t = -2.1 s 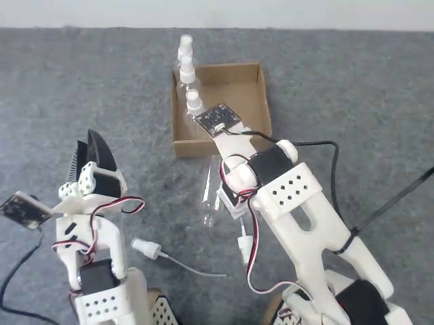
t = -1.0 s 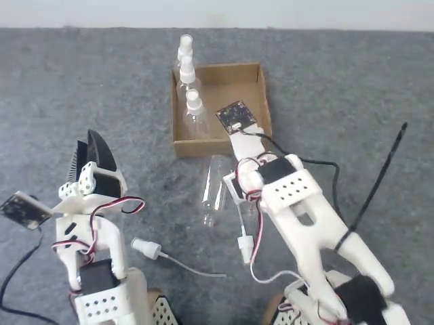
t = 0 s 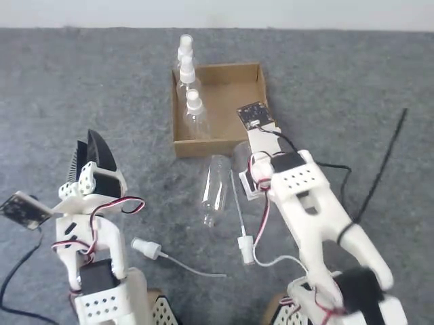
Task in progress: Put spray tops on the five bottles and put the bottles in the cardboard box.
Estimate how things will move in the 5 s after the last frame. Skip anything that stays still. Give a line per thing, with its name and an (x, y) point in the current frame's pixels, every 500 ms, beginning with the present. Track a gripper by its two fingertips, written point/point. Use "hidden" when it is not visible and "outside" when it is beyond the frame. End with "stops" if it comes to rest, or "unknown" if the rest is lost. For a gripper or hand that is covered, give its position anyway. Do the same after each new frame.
clear plastic bottle: (252, 175) (273, 177) (285, 181) (302, 177) (302, 182) (302, 187) (304, 190) stops
right gripper: (241, 179)/(264, 173) (262, 180)/(285, 177) (275, 176)/(296, 185) (294, 169)/(309, 187) (298, 173)/(307, 193) (302, 176)/(306, 198) (304, 179)/(306, 202) (303, 181)/(308, 204) (300, 179)/(307, 217) (293, 179)/(316, 219) (287, 184)/(327, 209)

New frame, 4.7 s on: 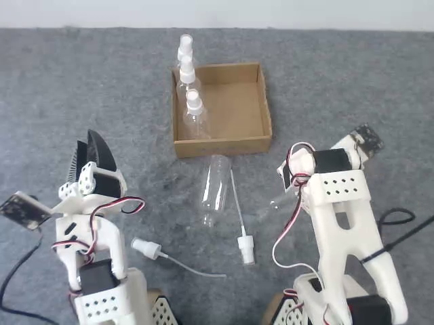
clear plastic bottle: (305, 193) (305, 193) (305, 193) (305, 193) hidden hidden hidden hidden (301, 214) stops
right gripper: (290, 179)/(322, 215) (285, 187)/(330, 205) (287, 197)/(331, 195) (294, 208)/(327, 184) (293, 216)/(305, 180) (289, 221)/(290, 184) (289, 226)/(291, 189) (288, 229)/(299, 194) (283, 230)/(308, 199) (284, 229)/(307, 202) (289, 225)/(304, 203)

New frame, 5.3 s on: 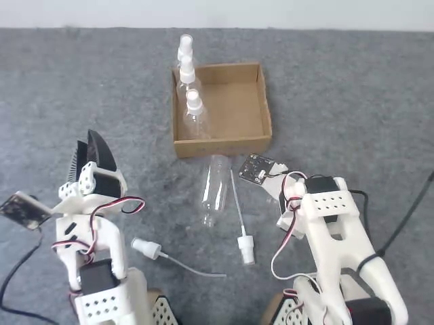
clear plastic bottle: (300, 213) hidden hidden hidden hidden (284, 202) (291, 200) (293, 200) (294, 200) stops
left gripper: (89, 129)/(78, 141) (89, 129)/(78, 141) (89, 129)/(78, 141) (89, 129)/(78, 141) (89, 129)/(78, 141) (89, 129)/(78, 141) (87, 126)/(75, 137) (79, 125)/(66, 137) (83, 135)/(73, 145) (90, 146)/(82, 152) (100, 157)/(93, 161)
right gripper: (291, 223)/(304, 202) (289, 221)/(298, 198) (288, 215)/(297, 194) (281, 212)/(295, 195) (274, 209)/(293, 196) (271, 205)/(294, 196) (279, 200)/(303, 196) (281, 200)/(305, 197) stops

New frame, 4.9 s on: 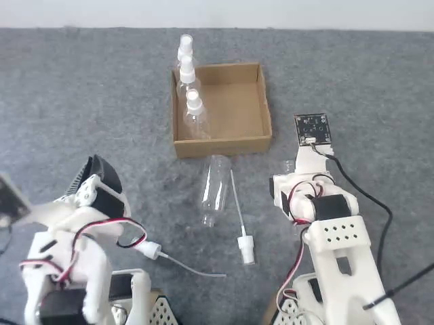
left gripper: (96, 154)/(89, 158) (119, 168)/(108, 175) (133, 180)/(119, 191) (137, 197)/(115, 210) (148, 220)/(122, 233) (154, 219)/(129, 231) (161, 217)/(136, 229) (157, 219)/(130, 226) (157, 234)/(130, 235) (151, 244)/(131, 237) (151, 255)/(136, 241)

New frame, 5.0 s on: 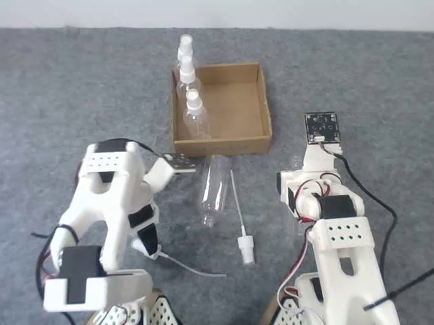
white spray top with tube: (168, 259) (160, 248) (154, 240) (154, 239) (154, 239) (154, 239) (154, 239) (154, 257) (152, 266) stops
left gripper: (151, 255)/(136, 241) (148, 241)/(135, 231) (131, 216)/(120, 209) (107, 195)/(96, 190) (117, 214)/(99, 213) (140, 221)/(125, 222) (165, 226)/(131, 232) (178, 227)/(138, 236) (179, 222)/(139, 228) (180, 232)/(140, 224) (184, 250)/(159, 237)

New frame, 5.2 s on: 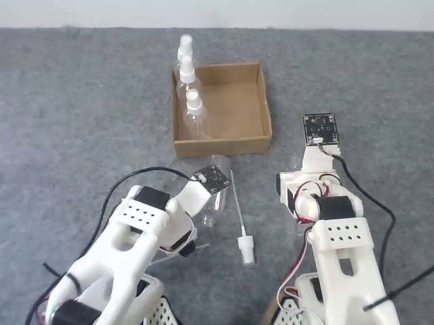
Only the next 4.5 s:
white spray top with tube: (151, 263) (151, 263) hidden (145, 225) (119, 208) (111, 197) (104, 191) (106, 204) stops
left gripper: (186, 257)/(171, 246) (185, 258)/(178, 251) (169, 241)/(164, 236) (155, 209)/(148, 206) (122, 180)/(115, 180) (106, 174)/(99, 177) (85, 175)/(81, 181) (68, 186)/(65, 193) (64, 184)/(59, 195) (63, 182)/(55, 200)

